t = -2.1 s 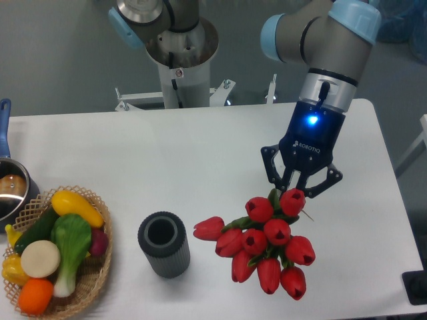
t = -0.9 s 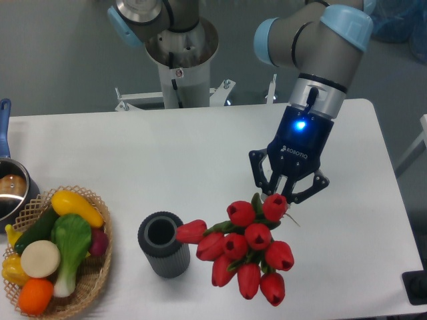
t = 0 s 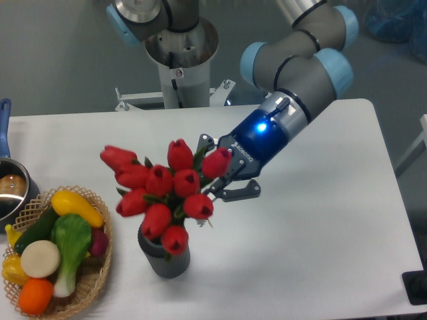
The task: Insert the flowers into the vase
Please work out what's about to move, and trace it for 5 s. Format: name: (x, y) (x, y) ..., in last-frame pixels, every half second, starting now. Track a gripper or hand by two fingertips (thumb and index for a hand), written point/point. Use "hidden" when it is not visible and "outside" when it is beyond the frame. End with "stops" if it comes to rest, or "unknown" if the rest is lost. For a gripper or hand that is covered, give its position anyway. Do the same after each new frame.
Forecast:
red tulip bouquet: (168, 193) (146, 168) (142, 176) (142, 184) (143, 193) (146, 202) (147, 208) (149, 212) stops
gripper: (190, 207)/(188, 204) (159, 193)/(157, 190) (152, 201)/(150, 198) (151, 205)/(149, 203) (153, 211)/(151, 208) (155, 218)/(153, 215) (157, 224)/(155, 220) (158, 226)/(156, 222) stops

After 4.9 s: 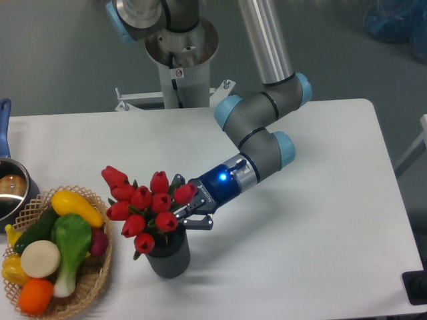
red tulip bouquet: (148, 215) (146, 215) (138, 225) (137, 227) (137, 226) (137, 226) (137, 226) (137, 226) (137, 226) (135, 229) (130, 237)
dark grey ribbed vase: (165, 245) (165, 245) (168, 244) (168, 244) (168, 244) (168, 244) (168, 244) (168, 244) (168, 244) (165, 248) (158, 256)
human hand: outside outside outside outside outside outside outside outside outside (139, 295)/(188, 266) (143, 290)/(188, 257)
gripper: (157, 227)/(155, 223) (159, 231)/(153, 221) (162, 233)/(152, 218) (178, 238)/(155, 204) (200, 232)/(173, 200) (243, 227)/(212, 200) (289, 228)/(255, 204) (344, 195)/(304, 180) (382, 158)/(339, 149) (385, 133)/(341, 122) (384, 126)/(340, 116)

